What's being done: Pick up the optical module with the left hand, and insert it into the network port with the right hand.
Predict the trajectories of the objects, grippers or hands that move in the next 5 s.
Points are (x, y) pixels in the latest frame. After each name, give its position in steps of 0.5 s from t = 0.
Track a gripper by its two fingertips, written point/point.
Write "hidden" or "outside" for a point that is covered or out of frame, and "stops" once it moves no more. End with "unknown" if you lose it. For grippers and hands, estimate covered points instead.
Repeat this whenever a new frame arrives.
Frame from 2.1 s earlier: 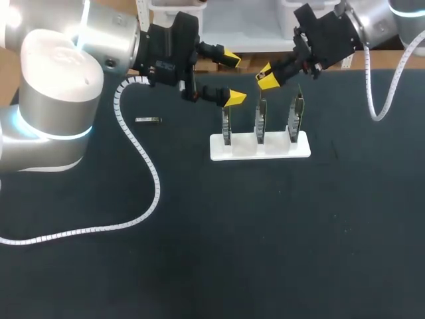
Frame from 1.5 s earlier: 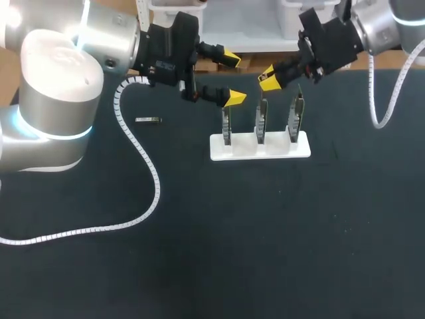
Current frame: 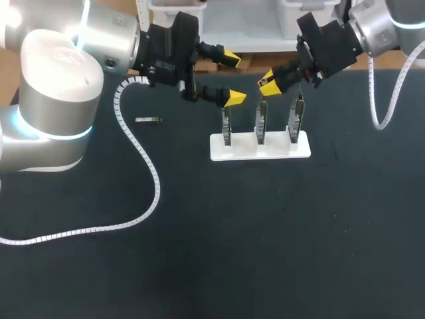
silver optical module: (262, 92) (263, 91) (263, 91) (263, 91) (263, 92) (263, 95) (263, 99) (263, 102) stops
robot's right gripper: (262, 90)/(261, 86) (262, 95)/(257, 76) (261, 80)/(256, 60) (261, 70)/(260, 69) (262, 75)/(262, 75) (262, 83)/(262, 82) (263, 88)/(263, 88) (262, 92)/(262, 91) (263, 93)/(263, 93) (261, 93)/(261, 93) (263, 77)/(263, 77)

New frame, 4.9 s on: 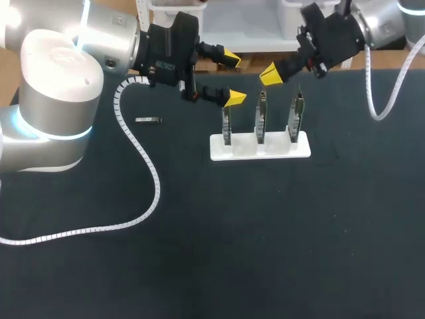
robot's left gripper: (238, 63)/(242, 96) (238, 63)/(242, 96) (238, 63)/(242, 96) (238, 63)/(242, 96) (238, 63)/(242, 96) (238, 63)/(242, 96) (238, 63)/(242, 96) (238, 63)/(242, 96) (238, 63)/(242, 96) (238, 63)/(242, 96) (223, 57)/(225, 92)
robot's right gripper: (262, 80)/(262, 80) (277, 65)/(276, 61) (307, 67)/(298, 44) (330, 71)/(318, 46) (347, 81)/(336, 57) (356, 86)/(345, 61) (355, 87)/(343, 62) (345, 99)/(328, 72) (339, 90)/(325, 64) (345, 89)/(330, 64) (345, 90)/(330, 64)

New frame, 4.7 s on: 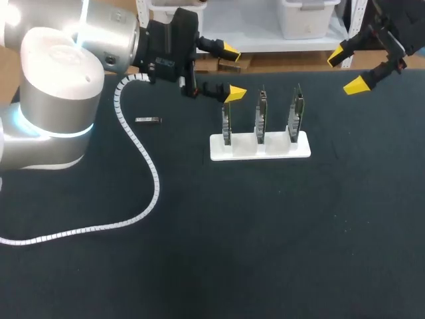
robot's left gripper: (238, 57)/(243, 91) (188, 80)/(190, 110) (139, 109)/(143, 136) (139, 114)/(144, 140) (124, 100)/(125, 127) (148, 97)/(146, 122) (135, 110)/(135, 135) (132, 112)/(132, 137) (143, 97)/(136, 123) (138, 105)/(137, 126) (140, 107)/(141, 127)

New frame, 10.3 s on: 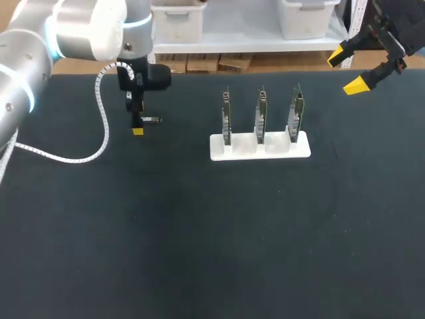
silver optical module: (148, 120) (148, 120) (154, 111) (157, 98) (152, 87) (150, 80) (158, 78) (158, 78) (157, 79) (163, 83) (195, 82)
robot's left gripper: (139, 112)/(138, 133) (139, 121)/(138, 129) (145, 122)/(144, 124) (150, 103)/(149, 106) (144, 96)/(143, 99) (141, 90)/(140, 92) (150, 84)/(148, 87) (151, 86)/(150, 90) (151, 85)/(150, 90) (156, 89)/(156, 94) (182, 85)/(183, 91)

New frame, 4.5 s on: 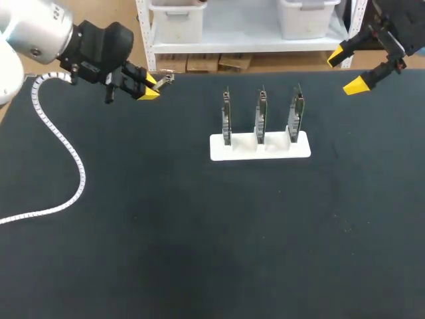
silver optical module: (163, 83) (195, 82) (227, 81) (239, 78) (254, 70) (266, 60) (268, 57) (278, 60) (289, 63) (300, 66) (306, 65)
robot's left gripper: (156, 89)/(156, 94) (182, 85)/(183, 91) (222, 85)/(223, 92) (236, 86)/(237, 92) (252, 72)/(252, 78) (265, 66)/(265, 72) (268, 61)/(268, 67) (268, 61)/(268, 67) (283, 66)/(283, 72) (298, 74)/(299, 79) (306, 73)/(307, 78)

